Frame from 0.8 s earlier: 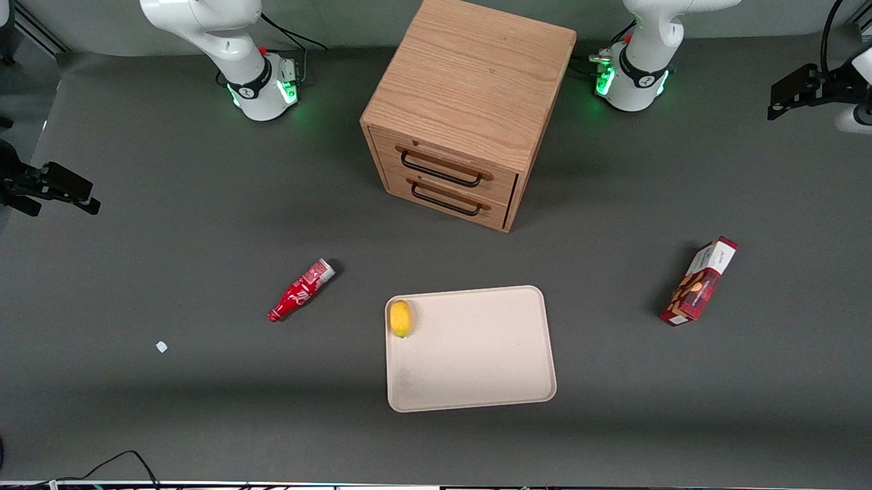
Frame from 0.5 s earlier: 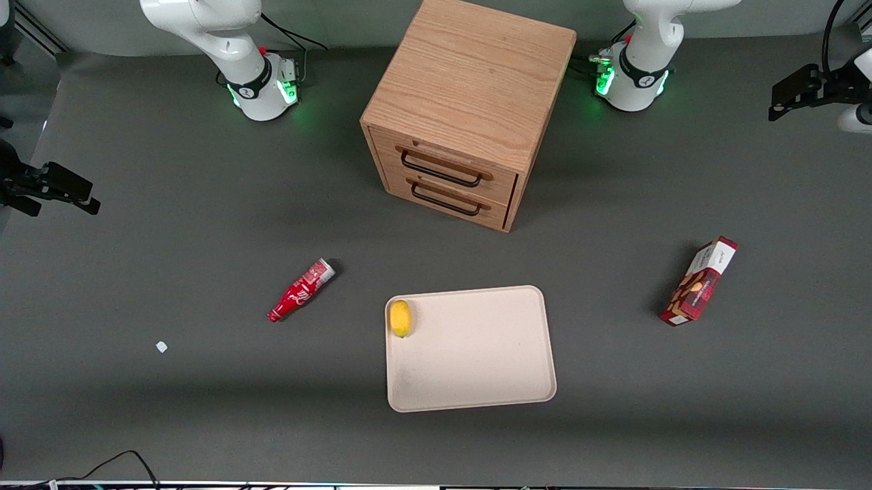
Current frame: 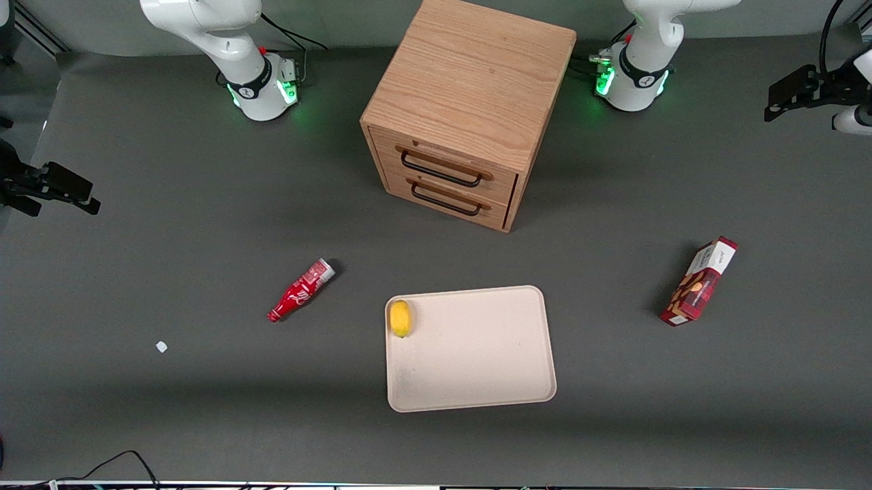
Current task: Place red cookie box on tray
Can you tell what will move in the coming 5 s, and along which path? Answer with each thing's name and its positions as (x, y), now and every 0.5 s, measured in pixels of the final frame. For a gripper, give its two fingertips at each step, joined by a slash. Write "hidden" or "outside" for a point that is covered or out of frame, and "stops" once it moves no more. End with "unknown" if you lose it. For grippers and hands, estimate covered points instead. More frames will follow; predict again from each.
red cookie box: (699, 282) (699, 282) (699, 282) (699, 282) (699, 282) (699, 282) (699, 282) (700, 282) (723, 281) (720, 252) (671, 234)
gripper: (766, 117)/(829, 124) (766, 117)/(829, 124) (808, 143)/outside (750, 226)/(791, 250) (706, 258)/(741, 280) (689, 270)/(723, 291) (686, 272)/(711, 287) (694, 279)/(701, 283) (717, 280)/(724, 285) (745, 247)/(754, 250) (657, 231)/(668, 232)

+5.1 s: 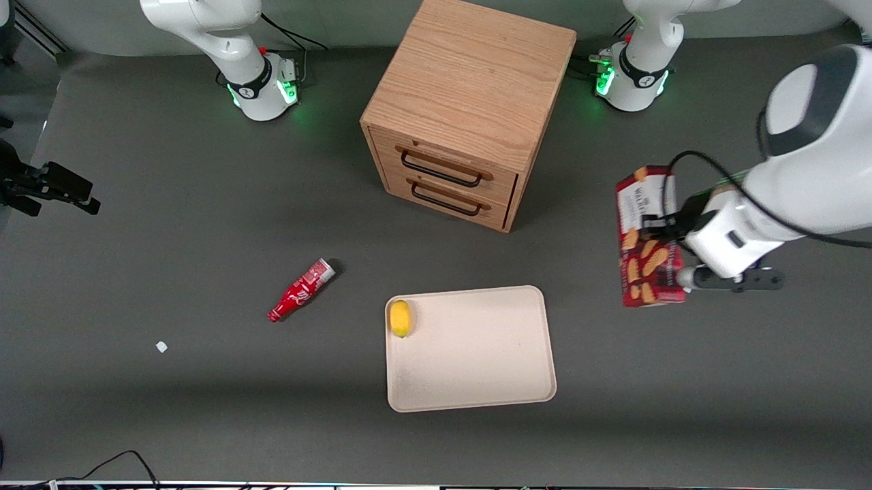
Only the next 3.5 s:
red cookie box: (650, 237) (584, 294) (549, 331) (542, 338) stops
gripper: (637, 239)/(647, 239) (556, 300)/(565, 298) (543, 330)/(551, 329) (535, 337)/(543, 336) (524, 338)/(556, 334) (529, 316)/(572, 310) (615, 245)/(668, 243) (744, 143)/(806, 145)

